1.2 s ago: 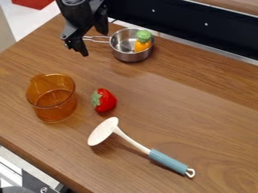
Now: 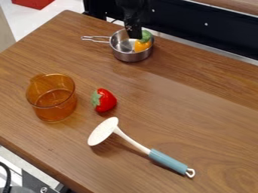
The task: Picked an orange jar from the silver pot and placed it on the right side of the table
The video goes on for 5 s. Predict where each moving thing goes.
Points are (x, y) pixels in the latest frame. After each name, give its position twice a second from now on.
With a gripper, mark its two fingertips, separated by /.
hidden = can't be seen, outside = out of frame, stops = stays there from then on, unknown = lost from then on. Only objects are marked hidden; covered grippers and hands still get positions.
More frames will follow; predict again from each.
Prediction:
orange toy jar with green top: (143, 42) (143, 42) (143, 42) (143, 42) (143, 42) (140, 37) (154, 45) (169, 59) (183, 80) (193, 93) (194, 92)
black robot gripper: (137, 38)/(147, 21) (138, 40)/(147, 23) (138, 44)/(147, 27) (139, 47)/(146, 32) (139, 50)/(146, 37) (136, 43)/(144, 31) (147, 52)/(158, 39) (160, 66)/(175, 52) (175, 86)/(192, 71) (186, 100)/(207, 84) (178, 86)/(200, 67)

